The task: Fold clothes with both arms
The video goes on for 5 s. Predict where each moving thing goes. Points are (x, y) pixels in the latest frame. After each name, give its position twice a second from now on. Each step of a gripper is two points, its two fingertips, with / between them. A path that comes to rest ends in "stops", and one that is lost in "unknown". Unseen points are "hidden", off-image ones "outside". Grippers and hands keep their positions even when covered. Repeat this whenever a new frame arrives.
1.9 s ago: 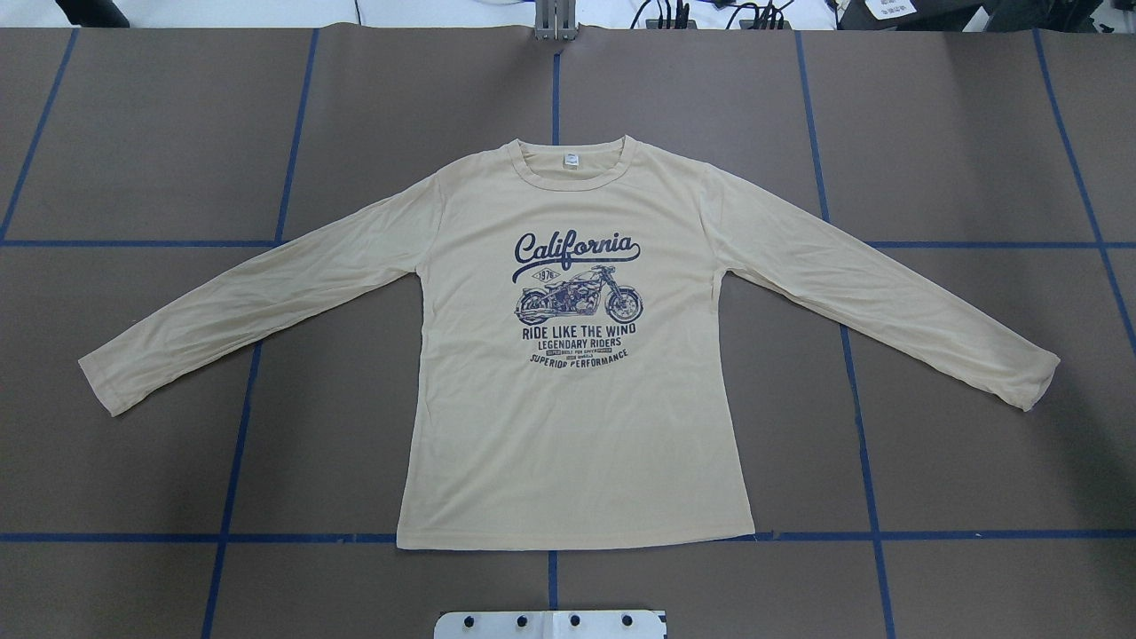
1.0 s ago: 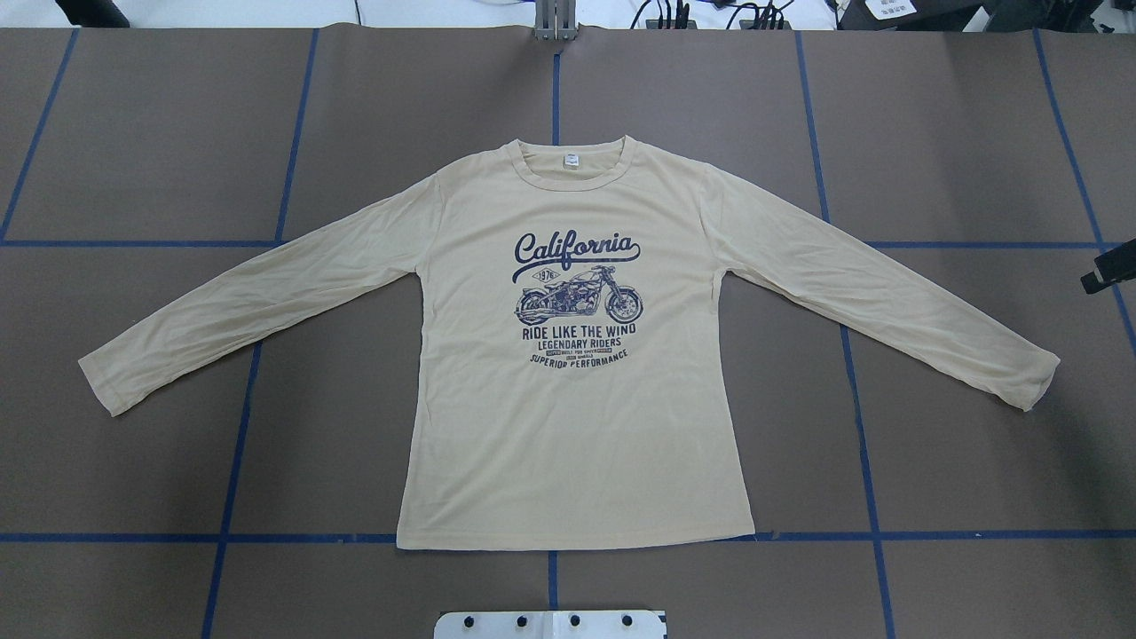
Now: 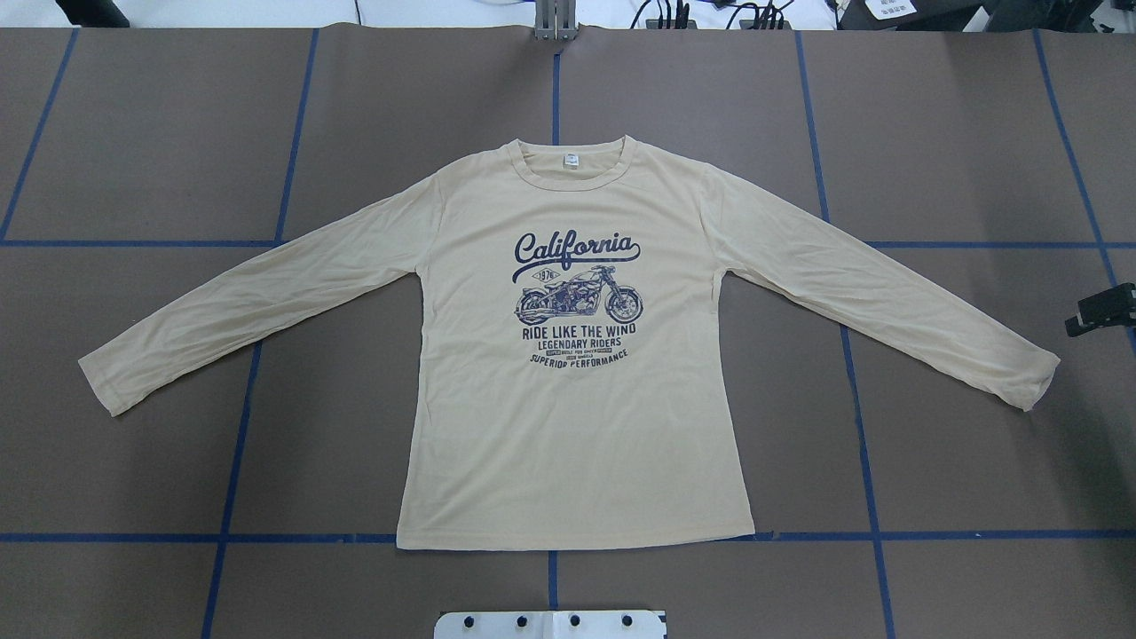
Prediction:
cream long-sleeved shirt: (572, 339) (572, 339) (572, 339) (572, 339) (572, 339) (572, 339) (567, 339) (552, 339) (541, 340) (534, 342) (528, 344)
robot's right gripper: (1070, 330)/(1132, 337) (1030, 342)/(1086, 352) (1023, 339)/(1077, 348) (1026, 347)/(1080, 357) (1033, 354)/(1067, 361) (1046, 363)/(1057, 365) (1032, 347)/(1032, 347) (883, 242)/(883, 242) (646, 163)/(646, 164) (480, 133)/(480, 133) (425, 177)/(425, 177)

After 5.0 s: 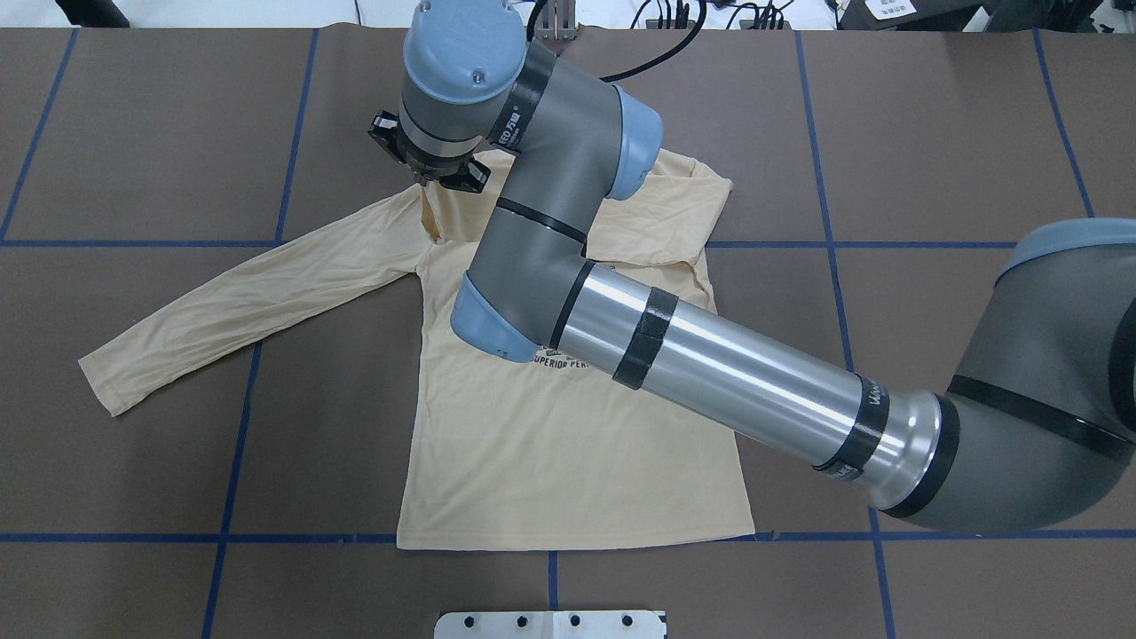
robot's left gripper: outside outside outside outside outside (23, 299)/(77, 307) (53, 332)/(97, 341) (61, 342)/(91, 348) (68, 350)/(98, 357) (73, 358)/(99, 364) (80, 362)/(93, 364)
robot's right gripper: (423, 178)/(423, 178) (394, 180)/(395, 181) (384, 194)/(385, 195) (361, 185)/(402, 205) (383, 147)/(450, 186) (501, 144)/(562, 184) (555, 156)/(615, 194) stops

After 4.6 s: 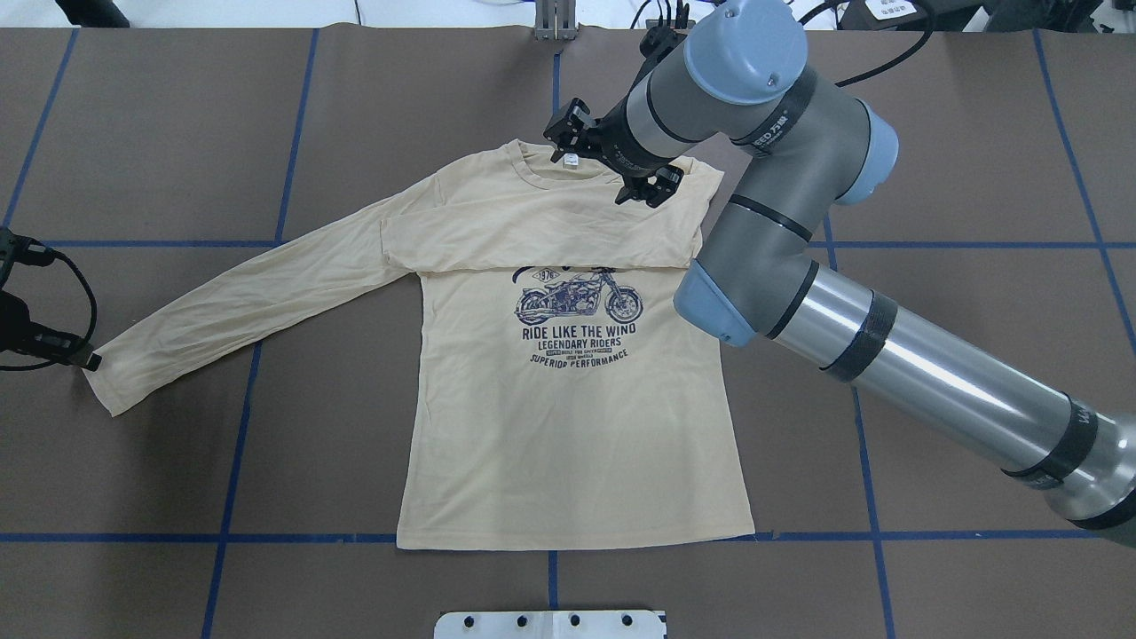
cream long-sleeved shirt: (525, 344) (525, 344) (529, 344) (549, 344) (562, 346) (572, 350) stops
robot's left gripper: (73, 359)/(98, 365) (87, 363)/(87, 363) (124, 360)/(125, 360) (301, 262)/(301, 262) (492, 158)/(493, 158) (625, 148)/(626, 148) (682, 209)/(682, 209) (705, 228)/(706, 228) (730, 235)/(731, 235) (730, 247)/(765, 228) (721, 236)/(777, 206)
robot's right gripper: (558, 159)/(616, 196) (557, 158)/(615, 196) (585, 156)/(642, 195) (683, 176)/(740, 210) (779, 209)/(838, 237) (860, 216)/(921, 236) (896, 215)/(958, 233) (900, 218)/(962, 236) (902, 219)/(963, 238) (902, 218)/(963, 237) (868, 218)/(927, 245)

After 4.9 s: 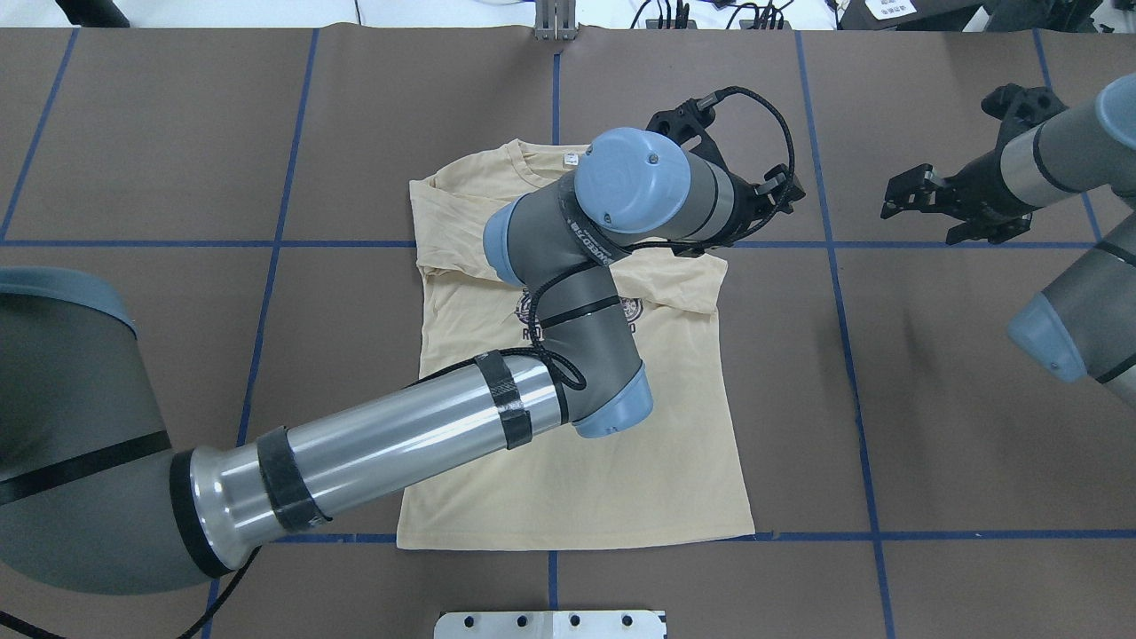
robot's left gripper: (729, 239)/(784, 209) (599, 241)/(653, 223) (436, 234)/(487, 232) (382, 249)/(433, 249) stops
robot's right gripper: (885, 215)/(945, 238) (789, 274)/(845, 312) (735, 433)/(787, 473) (727, 502)/(778, 541) (725, 507)/(772, 544) (727, 508)/(771, 542) (726, 509)/(771, 544) (726, 511)/(771, 545) (727, 511)/(770, 545) (730, 515)/(766, 543) (746, 527)/(746, 527)

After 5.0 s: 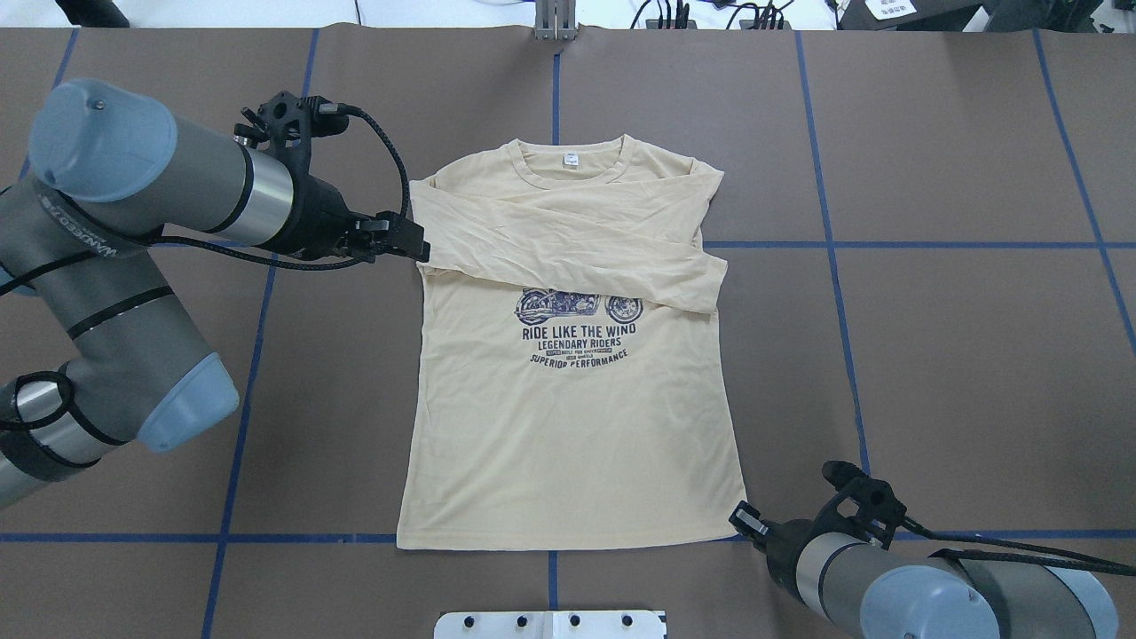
cream long-sleeved shirt: (572, 350) (572, 350) (572, 350) (572, 350) (572, 350) (572, 350) (572, 350) (572, 350) (572, 353) (573, 375) (575, 386)
robot's left gripper: (378, 254)/(427, 254) (384, 297)/(434, 285) (364, 432)/(407, 415) (380, 525)/(414, 511) (384, 551)/(416, 539) (389, 553)/(414, 543) (390, 553)/(413, 544) (400, 548)/(403, 547) (406, 548)/(407, 548) (392, 576)/(392, 575) (389, 583)/(389, 583)
robot's right gripper: (746, 527)/(746, 527) (746, 527)/(746, 527) (744, 534)/(744, 534) (743, 536)/(743, 536) (743, 535)/(743, 536) (743, 536)/(743, 536) (743, 535)/(744, 536) (743, 535)/(744, 536) (741, 541)/(742, 541) (752, 581)/(752, 581) (763, 570)/(763, 570)

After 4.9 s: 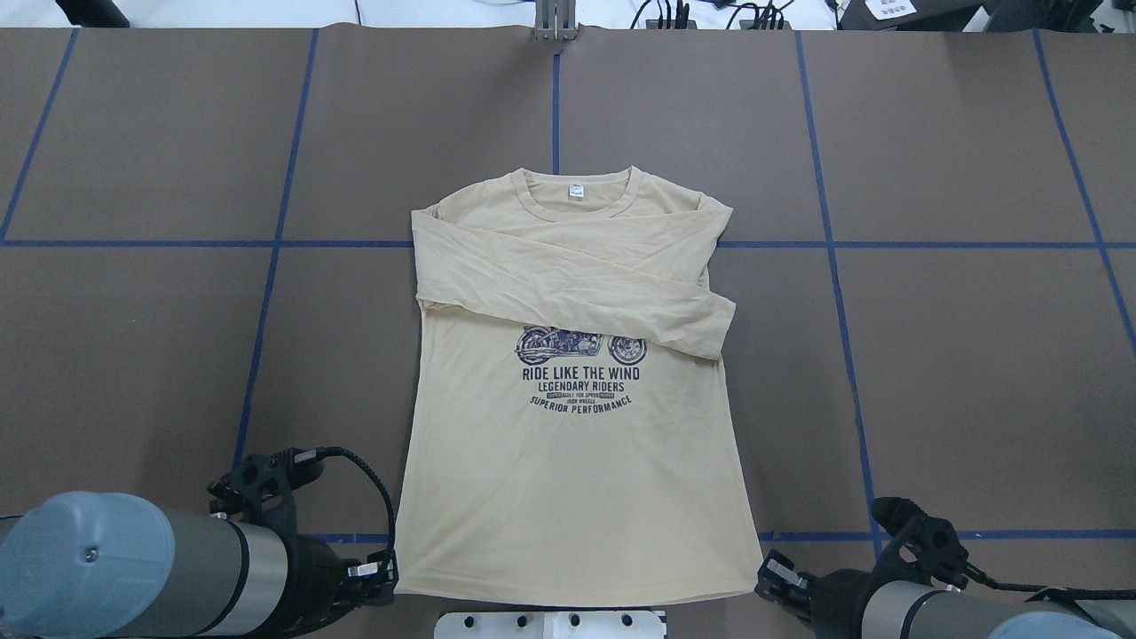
cream long-sleeved shirt: (575, 394) (574, 356) (571, 306) (569, 277) (568, 268) stops
robot's left gripper: (389, 590)/(389, 590) (399, 466)/(399, 466) (397, 301)/(398, 301) (381, 222)/(382, 222) (394, 179)/(394, 179) (406, 173)/(406, 173) (408, 179)/(409, 179) (404, 187)/(415, 183) (402, 172)/(419, 165) (382, 163)/(399, 156) (375, 154)/(392, 147)
robot's right gripper: (761, 583)/(762, 583) (765, 471)/(766, 471) (749, 305)/(749, 305) (754, 214)/(755, 214) (735, 177)/(735, 178) (727, 179)/(727, 179) (724, 180)/(724, 181) (709, 172)/(728, 182) (703, 158)/(729, 173) (715, 219)/(748, 245) (715, 287)/(749, 321)

